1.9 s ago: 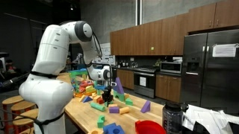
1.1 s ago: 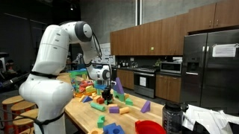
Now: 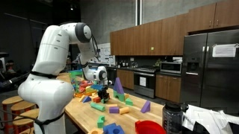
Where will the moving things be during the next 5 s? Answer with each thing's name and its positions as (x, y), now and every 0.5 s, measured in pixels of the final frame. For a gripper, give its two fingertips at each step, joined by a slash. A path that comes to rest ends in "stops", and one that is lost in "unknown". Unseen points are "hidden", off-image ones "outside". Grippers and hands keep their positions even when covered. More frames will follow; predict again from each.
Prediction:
gripper: (105, 103)/(102, 102) (100, 101)/(97, 101) (106, 100)/(103, 100) (107, 101)/(105, 100) stops

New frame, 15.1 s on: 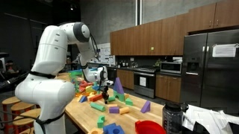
green cylinder block: (111, 99) (111, 99) (111, 98) (111, 98) (111, 98) (111, 98) (113, 98) (114, 98) (115, 99) (117, 99) (118, 99)
gripper: (106, 103)/(106, 103) (105, 103)/(105, 103) (102, 103)/(102, 103) (102, 100)/(102, 100) (104, 100)/(104, 100) (106, 99)/(106, 99) (108, 98)/(108, 98) (109, 97)/(109, 97) (110, 98)/(110, 98) (112, 99)/(112, 99) (113, 100)/(113, 100)

